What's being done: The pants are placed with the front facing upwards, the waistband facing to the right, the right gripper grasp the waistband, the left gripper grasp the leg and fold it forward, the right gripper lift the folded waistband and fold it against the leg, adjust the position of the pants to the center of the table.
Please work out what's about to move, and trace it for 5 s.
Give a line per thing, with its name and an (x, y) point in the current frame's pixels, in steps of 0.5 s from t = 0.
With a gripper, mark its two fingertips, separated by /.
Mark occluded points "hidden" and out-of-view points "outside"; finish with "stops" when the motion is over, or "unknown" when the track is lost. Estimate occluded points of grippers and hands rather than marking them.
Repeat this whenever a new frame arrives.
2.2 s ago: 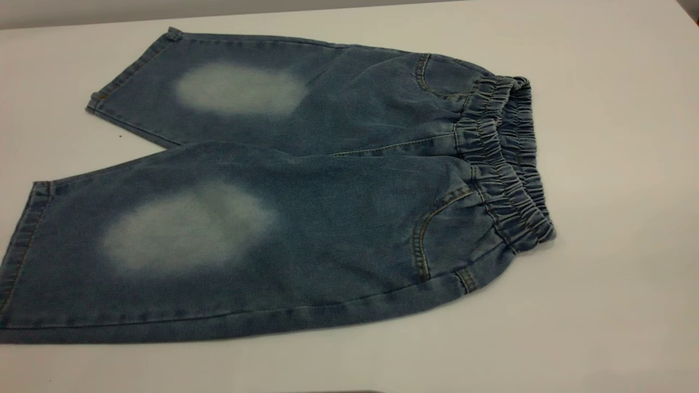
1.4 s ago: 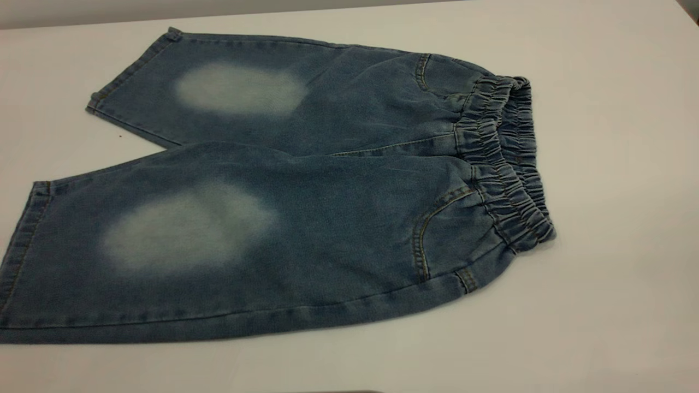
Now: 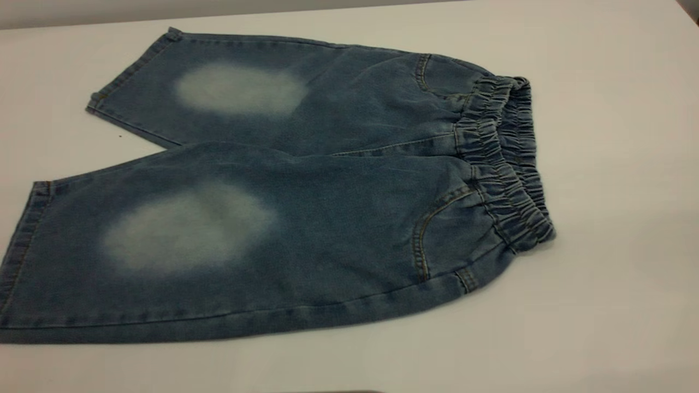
right gripper: outside outside (609, 148)/(687, 188) (561, 176)/(630, 220) (528, 204)/(588, 248) (505, 198)/(557, 241) (486, 190)/(535, 239) (502, 210)/(529, 235) (513, 222)/(529, 233) stops

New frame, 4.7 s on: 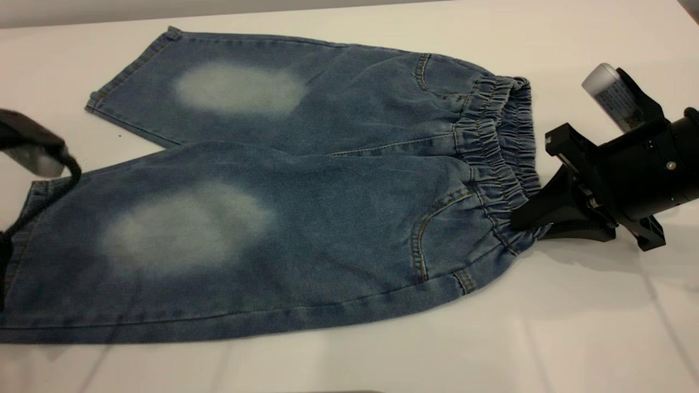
blue denim pants: (273, 194) (273, 194) (273, 194) (273, 194) (273, 194) (273, 194) (273, 194) (273, 194) (271, 195) (293, 159) (296, 141)
left gripper: outside outside outside outside (2, 324)/(0, 344) (2, 322)/(0, 343) (2, 320)/(0, 341) (3, 325)/(1, 336) (3, 311)/(1, 321) outside outside
right gripper: (512, 222)/(529, 233) (512, 222)/(529, 233) (512, 222)/(529, 233) (512, 222)/(529, 233) (512, 222)/(529, 233) (512, 222)/(529, 233) (512, 222)/(529, 233) (512, 221)/(528, 232) (501, 206)/(518, 218) (538, 172)/(554, 185) (550, 133)/(564, 150)

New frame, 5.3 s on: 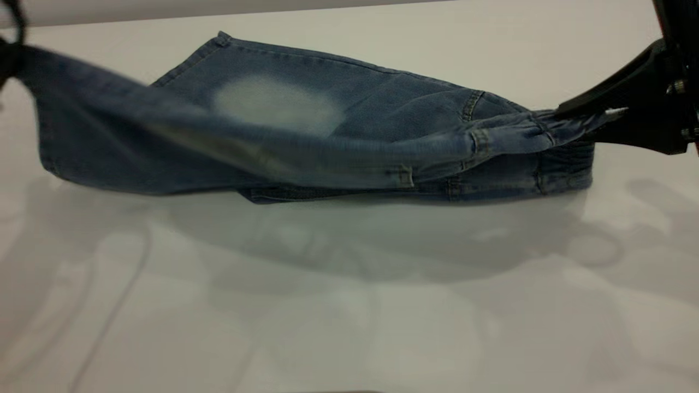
blue denim pants: (298, 131) (318, 130) (335, 129) (344, 132) (348, 129) stops
left gripper: (22, 57)/(19, 66) (112, 45)/(107, 54) (184, 41)/(177, 50) (196, 61)/(189, 71) (201, 54)/(198, 76) (206, 37)/(200, 57) (182, 12)/(177, 25) (171, 3)/(165, 12) (170, 3)/(165, 13) (224, 22)/(216, 36) (306, 53)/(294, 73)
right gripper: (557, 111)/(570, 131) (538, 106)/(544, 127) (525, 104)/(526, 125) (531, 112)/(533, 129) (535, 94)/(543, 130) (530, 69)/(545, 114) (520, 95)/(540, 147) (515, 136)/(551, 197) (526, 138)/(566, 206) (543, 136)/(569, 180) (555, 141)/(567, 153)

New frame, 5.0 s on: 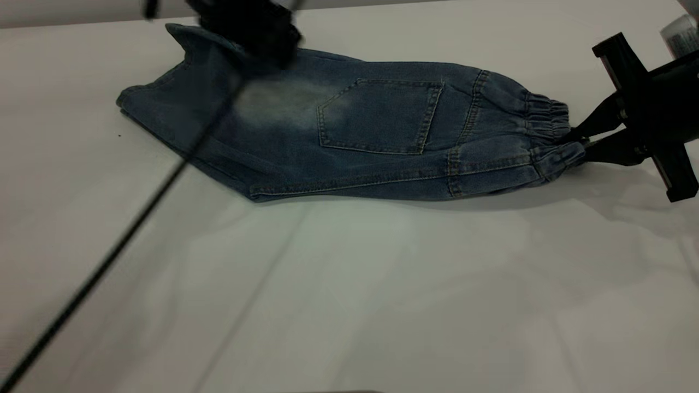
blue denim pants: (347, 126) (350, 121) (361, 122) (374, 124) (359, 118) (385, 125) (388, 125) (371, 131) (356, 137) (348, 143) (343, 144)
left gripper: (297, 47)/(285, 67) (405, 128)/(392, 143) (409, 128)/(395, 143) (375, 98)/(360, 116) (378, 157)/(363, 171) (422, 168)/(406, 182) outside outside outside outside outside
right gripper: (557, 142)/(568, 154) (545, 49)/(560, 60) outside outside outside outside outside outside (286, 26)/(309, 32) (239, 55)/(285, 64) (206, 77)/(279, 84)

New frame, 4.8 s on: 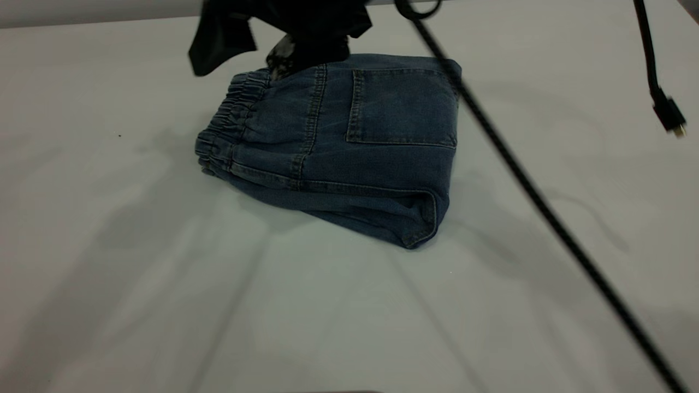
blue denim pants: (343, 144) (344, 144) (345, 145) (347, 146) (357, 150) (363, 153) stops
right gripper: (199, 68)/(273, 72) (223, 98)/(292, 109) (246, 128)/(311, 147) (266, 156)/(331, 177) (270, 176)/(353, 178) (272, 188)/(366, 179) outside outside outside outside outside

